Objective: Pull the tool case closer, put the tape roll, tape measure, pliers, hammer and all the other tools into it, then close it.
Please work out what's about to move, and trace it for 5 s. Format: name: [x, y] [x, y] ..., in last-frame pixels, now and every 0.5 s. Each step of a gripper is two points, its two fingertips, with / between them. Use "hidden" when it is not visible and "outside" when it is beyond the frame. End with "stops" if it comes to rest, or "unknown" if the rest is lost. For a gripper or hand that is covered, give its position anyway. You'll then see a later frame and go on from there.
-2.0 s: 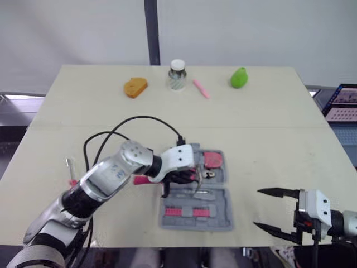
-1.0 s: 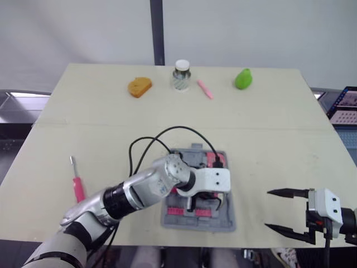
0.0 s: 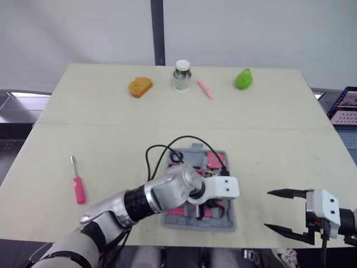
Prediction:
left gripper: [220, 202]/[219, 206] [220, 201]/[219, 209] [220, 200]/[219, 211] [219, 197]/[218, 213] [219, 180]/[218, 186] [203, 185]/[203, 188] [198, 193]/[198, 195] [196, 200]/[196, 202] stops
right gripper: [267, 193]/[263, 224] [268, 192]/[264, 224] [269, 192]/[265, 223] [270, 191]/[266, 222] [270, 187]/[265, 217] [270, 183]/[264, 213] [270, 186]/[265, 216] [271, 192]/[266, 222] [271, 193]/[266, 223] [272, 192]/[267, 222] [274, 191]/[268, 221]

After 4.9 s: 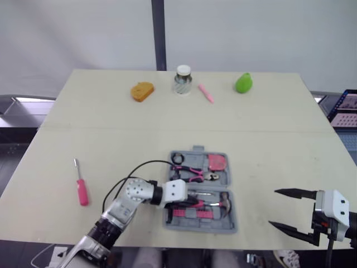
pink-handled screwdriver: [81, 184] [80, 185] [80, 186] [77, 187] [74, 187] [73, 187] stops
left gripper: [199, 200]/[199, 203] [198, 202]/[198, 204] [198, 203]/[198, 205] [183, 182]/[183, 184] [156, 172]/[156, 174] [139, 187]/[139, 189] [119, 180]/[130, 183] [74, 184]/[102, 183] [63, 209]/[92, 206] [78, 208]/[104, 210] [66, 203]/[94, 199]
right gripper: [274, 191]/[268, 221] [274, 189]/[268, 219] [274, 187]/[268, 216] [269, 184]/[263, 213] [262, 185]/[256, 215] [261, 191]/[254, 219] [264, 187]/[257, 214] [260, 182]/[255, 211] [260, 195]/[255, 226] [268, 207]/[260, 237] [259, 188]/[252, 218]

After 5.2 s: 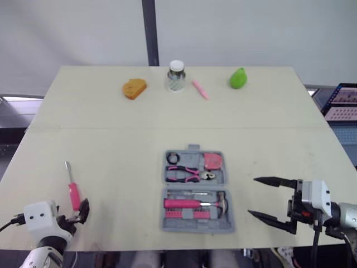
pink-handled screwdriver: [73, 187] [72, 187] [71, 187] [75, 184] [77, 183] [76, 183] [108, 181] [148, 179] [181, 191] [194, 208] [196, 214]
left gripper: [59, 205]/[86, 198] [58, 196]/[86, 190] [58, 186]/[85, 181] [62, 186]/[87, 182] [64, 184]/[88, 179] [70, 181]/[81, 180] [105, 179]/[111, 182] [146, 176]/[151, 184] [176, 185]/[178, 197] [191, 202]/[191, 214] [196, 209]/[195, 220]
right gripper: [253, 179]/[247, 210] [252, 179]/[245, 210] [251, 180]/[244, 209] [254, 178]/[246, 208] [254, 178]/[246, 208] [253, 178]/[246, 207] [253, 178]/[245, 208] [252, 179]/[245, 208] [252, 185]/[246, 216] [254, 187]/[249, 218] [257, 187]/[251, 219]

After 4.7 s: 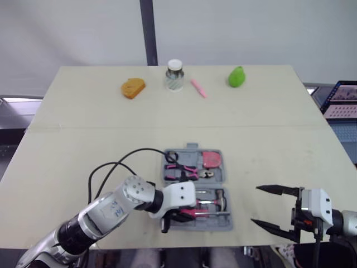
pink-handled screwdriver: [196, 213] [196, 215] [196, 217] [197, 219] [198, 221] stops
left gripper: [195, 208]/[195, 219] [196, 210]/[195, 221] [196, 212]/[196, 223] [197, 215]/[197, 225] [200, 216]/[200, 226] [199, 213]/[196, 229] [199, 210]/[197, 222] [200, 208]/[200, 212] [199, 216]/[199, 218] [198, 221]/[198, 223] [197, 222]/[197, 224]
right gripper: [255, 187]/[250, 219] [258, 187]/[252, 219] [260, 188]/[254, 220] [262, 188]/[256, 220] stops

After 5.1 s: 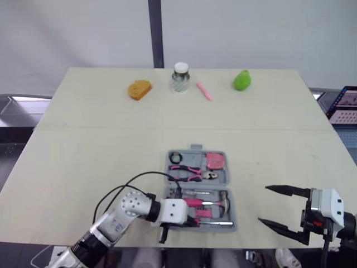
left gripper: [197, 222]/[197, 224] [196, 220]/[196, 223] [179, 208]/[180, 211] [142, 182]/[147, 189] [110, 184]/[125, 202] [121, 181]/[131, 194] [137, 182]/[143, 191] [153, 184]/[155, 188] [162, 184]/[162, 186] [165, 183]/[165, 184] [165, 186]/[165, 188]
right gripper: [264, 187]/[257, 218] [265, 186]/[257, 217] [263, 183]/[256, 214] [262, 184]/[254, 213] [264, 194]/[252, 220] [262, 189]/[252, 213] [249, 188]/[244, 202] [237, 186]/[235, 191] [228, 184]/[228, 186] [222, 183]/[222, 185] [220, 186]/[220, 187]

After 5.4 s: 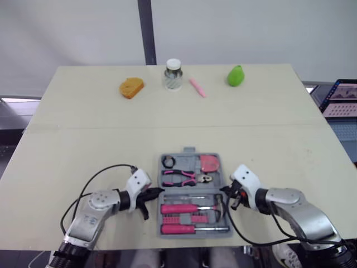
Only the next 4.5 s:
pink-handled hammer: [192, 208] [191, 214] stops
pink-handled screwdriver: [193, 229] [192, 235] [191, 238] stops
grey tool case: [192, 195] [191, 200] [191, 202] stops
left gripper: [165, 189]/[165, 191] [163, 194]/[163, 196] [162, 195]/[162, 197] [162, 196]/[162, 197] [162, 196]/[162, 198] [161, 196]/[161, 200] [162, 198]/[165, 209] [165, 203]/[168, 222] [169, 220]/[170, 225] [171, 226]/[171, 229]
right gripper: [219, 189]/[219, 190] [219, 193]/[219, 194] [218, 195]/[218, 197] [218, 195]/[218, 197] [217, 195]/[217, 197] [220, 192]/[220, 193] [235, 176]/[235, 178] [243, 164]/[236, 171] [234, 160]/[225, 168] [214, 164]/[213, 166]

